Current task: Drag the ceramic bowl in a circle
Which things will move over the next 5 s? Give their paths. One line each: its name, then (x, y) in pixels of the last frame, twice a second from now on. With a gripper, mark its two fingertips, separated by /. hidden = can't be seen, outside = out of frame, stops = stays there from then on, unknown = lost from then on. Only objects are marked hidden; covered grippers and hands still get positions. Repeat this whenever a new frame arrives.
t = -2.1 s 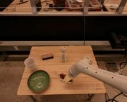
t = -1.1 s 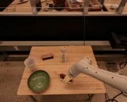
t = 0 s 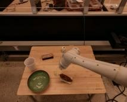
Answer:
green ceramic bowl: (39, 81) (39, 81) (39, 81) (39, 81) (39, 81) (37, 83) (38, 82) (41, 84) (38, 91) (32, 86) (38, 78)
robot's right gripper: (62, 64)/(56, 74) (60, 63)/(54, 73) (52, 66)/(45, 76) (45, 69)/(37, 77) (45, 69)/(38, 77) (44, 74)/(40, 78) (44, 74)/(44, 74) (51, 77)/(50, 77) (46, 83)/(46, 84) (38, 78)/(38, 79) (46, 72)/(45, 72)

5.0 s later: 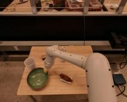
green ceramic bowl: (38, 78) (44, 78) (42, 86) (35, 86) (37, 79) (43, 75) (46, 80) (40, 88) (33, 85) (38, 77) (47, 76)
robot's right gripper: (46, 72)/(45, 72) (53, 71)/(52, 71) (52, 80)/(51, 80) (43, 79)/(42, 80) (44, 72)/(44, 72) (52, 71)/(51, 71) (56, 75)/(55, 76) (49, 80)/(49, 81) (40, 76)/(39, 77) (46, 71)/(45, 71) (56, 71)/(55, 71)

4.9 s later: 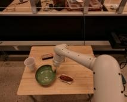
green ceramic bowl: (46, 75) (47, 81) (43, 84) (36, 81) (40, 76) (47, 77) (46, 85) (42, 81) (38, 77) (45, 75) (48, 81)
robot's right gripper: (54, 70)/(53, 70) (57, 76)/(57, 76) (50, 80)/(49, 80) (42, 75)/(42, 75) (48, 69)/(47, 70) (56, 71)/(56, 71) (55, 78)/(54, 78) (41, 79)/(40, 79) (42, 72)/(42, 72) (54, 69)/(54, 69) (57, 75)/(56, 75)

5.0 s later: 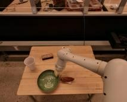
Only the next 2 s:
green ceramic bowl: (48, 81) (40, 88) (30, 83) (39, 76) (45, 76)
robot's right gripper: (57, 75)/(56, 75) (49, 80)/(48, 80) (38, 76)/(38, 76) (48, 70)/(47, 70) (53, 72)/(53, 73)

